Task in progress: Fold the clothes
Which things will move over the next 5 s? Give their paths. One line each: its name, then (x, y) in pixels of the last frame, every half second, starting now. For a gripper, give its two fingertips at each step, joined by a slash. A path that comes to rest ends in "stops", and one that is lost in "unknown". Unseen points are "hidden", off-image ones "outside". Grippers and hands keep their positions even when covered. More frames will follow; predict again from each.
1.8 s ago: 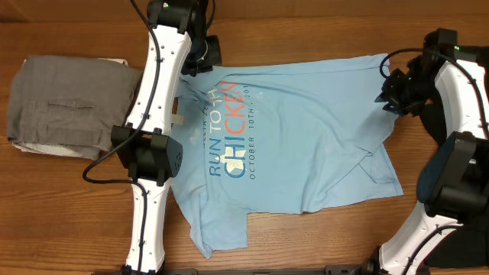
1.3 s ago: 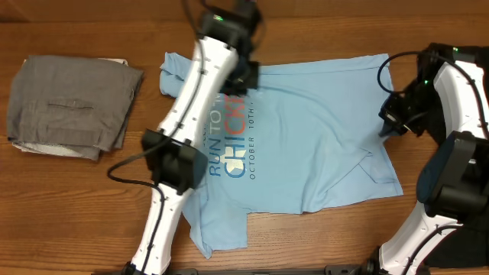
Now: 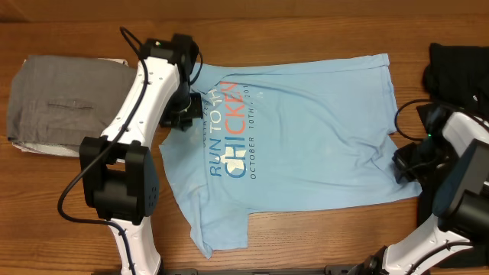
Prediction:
robot's left gripper: (184, 130)/(184, 130) (180, 132)/(180, 132) (155, 132)/(159, 131) (168, 186)/(170, 186) (172, 157)/(172, 157) (189, 75)/(190, 75) (191, 74)/(200, 70) (190, 89)/(196, 87) (182, 78)/(185, 76) (211, 83)/(223, 78) (205, 91)/(217, 81)
robot's right gripper: (400, 183)/(400, 183) (411, 181)/(417, 189) (403, 151)/(415, 164) (378, 158)/(392, 168) (387, 152)/(402, 167) (378, 143)/(406, 171) (379, 137)/(407, 164) (381, 133)/(408, 160) stops

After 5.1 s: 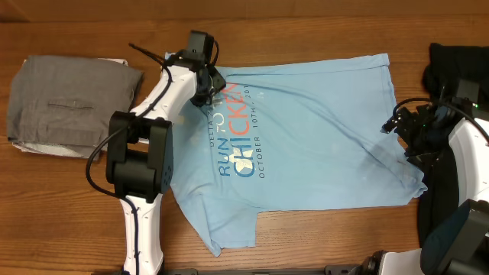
robot's left gripper: (206, 95)/(217, 85) (210, 89)/(214, 84) (204, 90)/(212, 81) (206, 84)/(206, 84) (203, 84)/(211, 78) (203, 86)/(210, 81) (207, 77)/(208, 77) (209, 45)/(209, 45) (213, 38)/(213, 37) (212, 39)/(223, 33) (199, 27)/(208, 25)

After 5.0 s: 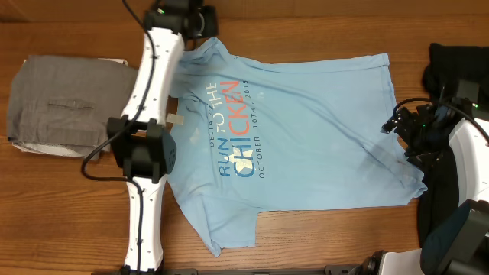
robot's left gripper: (199, 27)/(208, 25) (170, 72)/(170, 72) (178, 74)/(178, 74) (180, 68)/(180, 68) (178, 64)/(178, 64) (178, 65)/(178, 65) (178, 68)/(178, 68) (178, 62)/(178, 62) (178, 50)/(179, 50) (180, 50)/(182, 50) (174, 37)/(175, 37)

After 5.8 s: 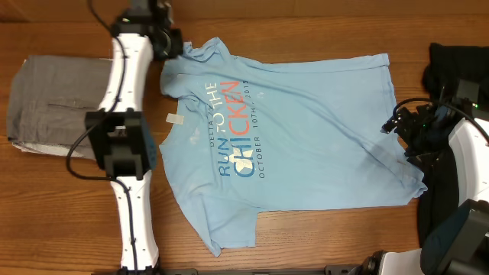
robot's left gripper: (180, 55)/(181, 55) (190, 64)/(190, 64) (189, 60)/(189, 60) (189, 48)/(189, 47) (193, 42)/(194, 42) (176, 33)/(178, 32) (168, 23)/(187, 12) (142, 28)/(169, 17) (132, 35)/(183, 24) (100, 116)/(154, 101) (117, 125)/(166, 114)
robot's right gripper: (381, 131)/(408, 159) (381, 131)/(408, 159) (381, 131)/(408, 158) (381, 131)/(408, 159) (381, 131)/(408, 159) (381, 131)/(408, 159) (381, 131)/(408, 159) (383, 129)/(410, 156) (379, 124)/(405, 151) (360, 113)/(362, 115) (345, 100)/(345, 100)

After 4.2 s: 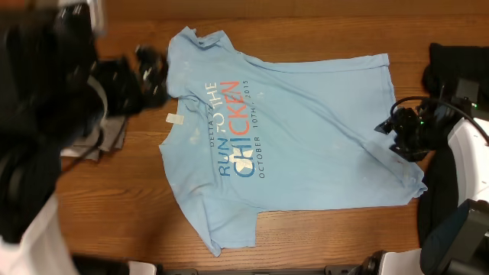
robot's left gripper: (106, 75)/(162, 63) (111, 125)/(162, 112) (121, 123)/(169, 113) (126, 122)/(173, 113) stops
robot's right gripper: (375, 130)/(388, 146) (347, 105)/(347, 105) (343, 87)/(343, 87) (345, 71)/(345, 71) (338, 82)/(338, 82) (338, 73)/(338, 73) (337, 64)/(337, 64) (335, 48)/(341, 50) (343, 30)/(371, 40) (416, 36)/(453, 62) (454, 104)/(480, 136)

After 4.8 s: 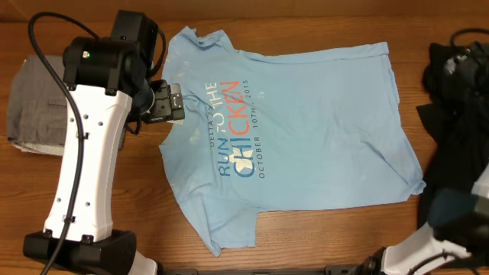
robot's left gripper: (126, 122)/(173, 113) (126, 122)/(173, 113) (126, 122)/(173, 113) (130, 104)/(175, 94) (155, 140)/(191, 133) (174, 226)/(203, 213) (193, 245)/(215, 229) (195, 246)/(210, 234) (197, 238)/(210, 228) (199, 239)/(212, 229) (201, 246)/(211, 238)
robot's right gripper: (448, 75)/(475, 104) (427, 147)/(448, 176) (395, 169)/(418, 202) (396, 165)/(419, 198) (405, 147)/(426, 179) stops

